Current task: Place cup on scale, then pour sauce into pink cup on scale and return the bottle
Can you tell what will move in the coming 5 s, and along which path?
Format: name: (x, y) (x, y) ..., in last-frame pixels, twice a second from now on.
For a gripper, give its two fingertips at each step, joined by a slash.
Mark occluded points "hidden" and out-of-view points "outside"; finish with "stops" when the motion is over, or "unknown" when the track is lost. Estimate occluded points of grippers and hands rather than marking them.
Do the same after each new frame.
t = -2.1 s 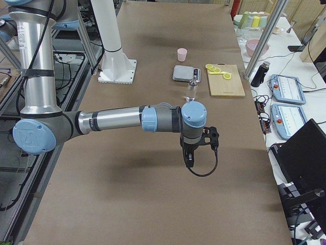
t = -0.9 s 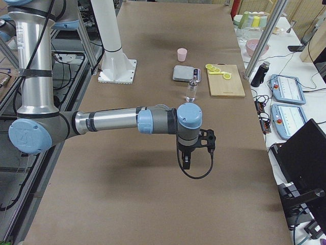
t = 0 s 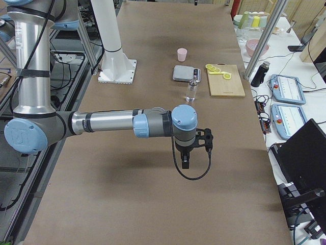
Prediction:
robot's left gripper: (195, 5)/(195, 9) (191, 20)/(192, 24) (188, 30)/(188, 35) (187, 39)/(187, 44) (186, 44)/(186, 49) (186, 46)/(186, 50) (186, 46)/(186, 51) (186, 46)/(186, 51) (185, 47)/(184, 52) (183, 49)/(182, 54) (182, 52)/(182, 55)
robot's right gripper: (185, 144)/(186, 163) (187, 121)/(192, 137) (190, 104)/(198, 117) (189, 92)/(198, 103) (187, 88)/(197, 98) (186, 90)/(197, 98) (186, 92)/(198, 100) (187, 93)/(198, 100) (188, 91)/(199, 98) (190, 89)/(201, 95) (189, 88)/(200, 94)

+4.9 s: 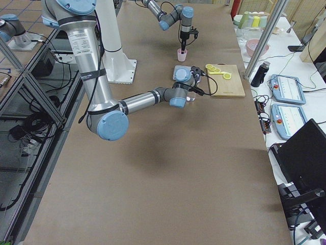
pink cup: (182, 55) (182, 55) (182, 55) (183, 55) (184, 56) (183, 58) (181, 61) (180, 64) stops
robot's left gripper: (183, 52)/(182, 55) (182, 52)/(182, 55) (182, 53)/(182, 54) (182, 53)/(182, 53) (183, 54)/(183, 54) (182, 57)/(182, 57) (181, 60)/(181, 60) (181, 62)/(180, 63) stops
robot's right gripper: (190, 88)/(201, 94) (188, 90)/(198, 97) (185, 91)/(196, 98) (184, 90)/(194, 96) (184, 89)/(194, 94) (185, 89)/(195, 94) (187, 87)/(198, 92) (188, 85)/(199, 91) (189, 86)/(199, 92) stops

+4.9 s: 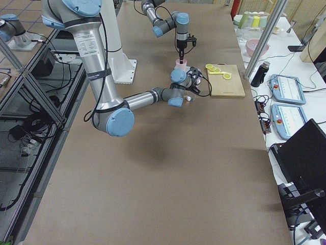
clear glass sauce bottle: (193, 89) (193, 85) (194, 82) (194, 80) (194, 79) (197, 78) (200, 78) (201, 75) (202, 71) (202, 69) (203, 67)
robot's left gripper: (181, 64)/(181, 64) (182, 64)/(182, 64) (183, 63)/(183, 63) (185, 61)/(185, 64) (187, 54)/(188, 59) (189, 41)/(190, 45) (194, 29)/(194, 33) (197, 21)/(196, 26) (197, 19)/(195, 24) (196, 19)/(194, 24) (195, 13)/(193, 18)
robot's right gripper: (191, 87)/(198, 92) (193, 81)/(198, 87) (193, 80)/(199, 86) (194, 79)/(199, 85) (192, 75)/(198, 81) (195, 77)/(201, 82) (198, 75)/(204, 78) (198, 73)/(206, 74) (199, 69)/(207, 69) (200, 69)/(207, 66) (200, 68)/(207, 64)

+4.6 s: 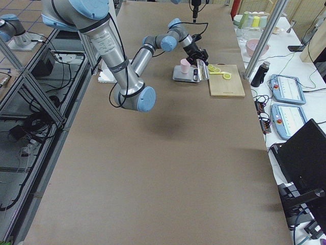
clear glass sauce bottle: (202, 69) (203, 67) (204, 65) (204, 64) (204, 63) (202, 63) (200, 62) (200, 62) (200, 62) (201, 63) (204, 68)
robot's left gripper: (196, 19)/(194, 23) (195, 13)/(193, 17) (194, 10)/(192, 14) (193, 9)/(192, 13) (193, 7)/(191, 11) (193, 6)/(192, 10) stops
robot's right gripper: (200, 69)/(208, 66) (200, 68)/(207, 64) (201, 66)/(209, 61) (202, 66)/(209, 60) (201, 66)/(208, 60) (200, 66)/(207, 59) (198, 67)/(204, 59) (198, 67)/(204, 60) (198, 67)/(204, 60) (199, 67)/(206, 60) (202, 69)/(209, 64)

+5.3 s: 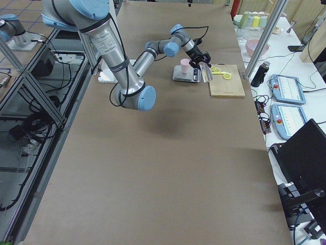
clear glass sauce bottle: (206, 71) (208, 80) (211, 89) (210, 95) (207, 100) (205, 104) (203, 109) (201, 114) (201, 118) stops
robot's right gripper: (203, 71)/(210, 68) (206, 77)/(214, 76) (209, 85)/(217, 86) (209, 91)/(217, 94) (207, 96)/(213, 101) (205, 100)/(210, 106) (200, 108)/(206, 115) (198, 111)/(204, 119) (200, 114)/(206, 121) stops

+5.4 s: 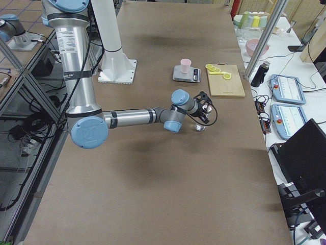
robot's left gripper: (188, 0)/(186, 3) (188, 0)/(186, 4) (188, 0)/(186, 4) (188, 0)/(186, 4) (188, 0)/(186, 3) (188, 0)/(186, 3) outside/(186, 3) outside/(186, 2) outside outside outside
robot's right gripper: (202, 114)/(208, 121) (202, 114)/(208, 121) (201, 113)/(209, 122) (200, 114)/(208, 124) (196, 118)/(204, 128) (187, 121)/(195, 133) (177, 129)/(184, 142) (178, 139)/(184, 155) (187, 143)/(191, 159) (189, 144)/(192, 161) (190, 144)/(192, 162)

